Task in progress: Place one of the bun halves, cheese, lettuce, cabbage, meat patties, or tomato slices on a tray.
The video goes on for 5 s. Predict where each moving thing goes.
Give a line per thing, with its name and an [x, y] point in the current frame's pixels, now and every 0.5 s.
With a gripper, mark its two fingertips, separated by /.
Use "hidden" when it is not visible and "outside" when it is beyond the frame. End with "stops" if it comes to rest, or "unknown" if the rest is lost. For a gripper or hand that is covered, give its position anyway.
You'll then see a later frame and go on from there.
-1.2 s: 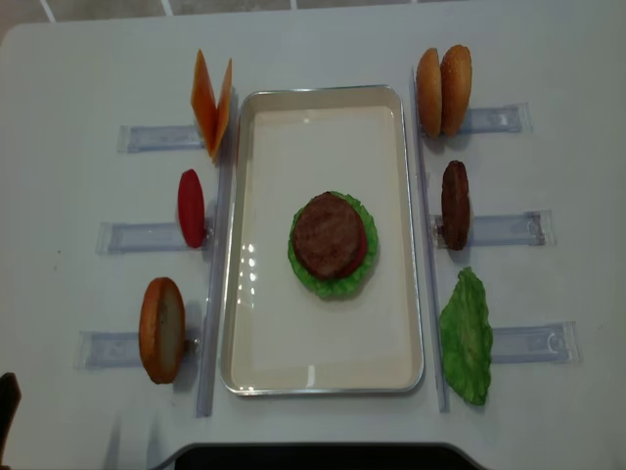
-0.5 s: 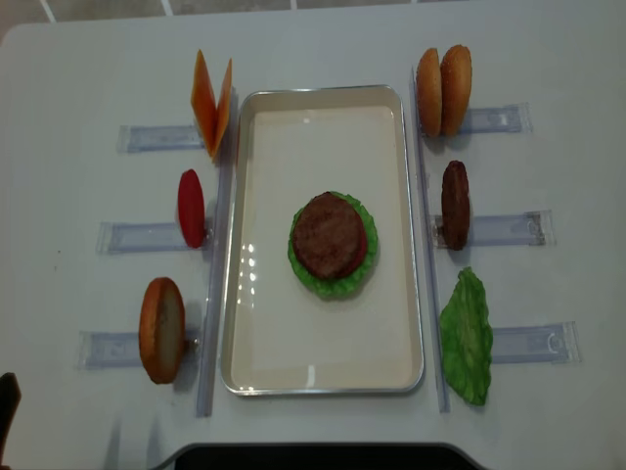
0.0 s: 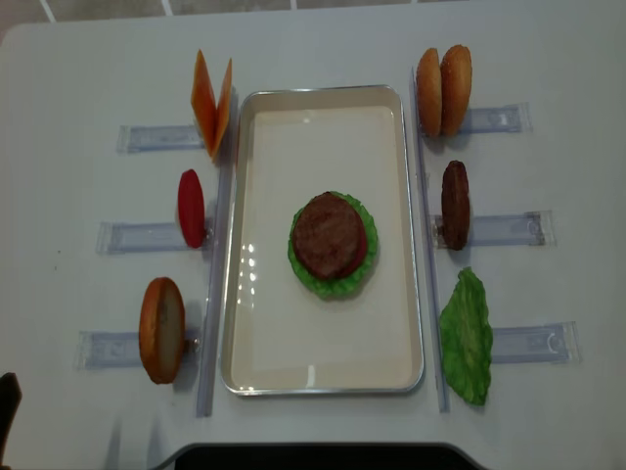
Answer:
orange cheese slice: [223, 110] [223, 110] [223, 110] [223, 110] [223, 110] [223, 110] [220, 76] [227, 154] [276, 189] [327, 190] [338, 204]
black robot gripper: [0, 384]/[11, 374] [3, 275]/[37, 250] [54, 93]/[99, 88] [138, 50]/[178, 45] [197, 60]/[236, 54] [211, 102]/[247, 100] [211, 67]/[223, 69] [219, 150]/[229, 151] [270, 189]/[279, 186] [321, 195]/[330, 191] [333, 211]/[341, 206]

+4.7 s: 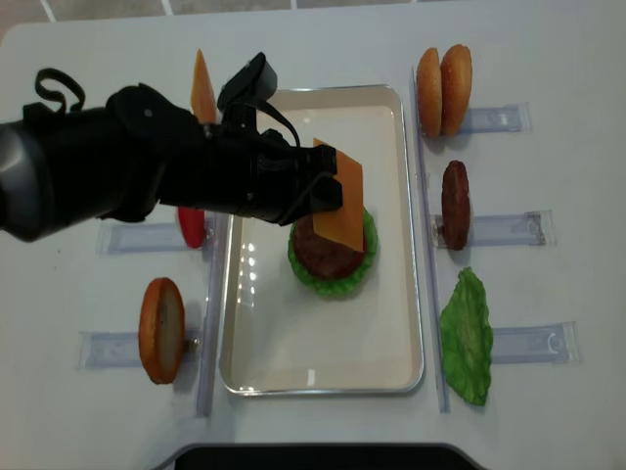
orange cheese slice: [338, 195] [338, 209] [335, 213] [333, 217] [329, 227] stops
black robot gripper: [333, 203]/[341, 198] [333, 215]/[341, 211] [328, 218]/[336, 214] [320, 220]/[336, 211] [259, 195]/[293, 177] [156, 96]/[198, 91] [95, 180]/[135, 172] [40, 290]/[78, 278] [10, 354]/[41, 340] [6, 367]/[26, 355] [1, 380]/[11, 369]

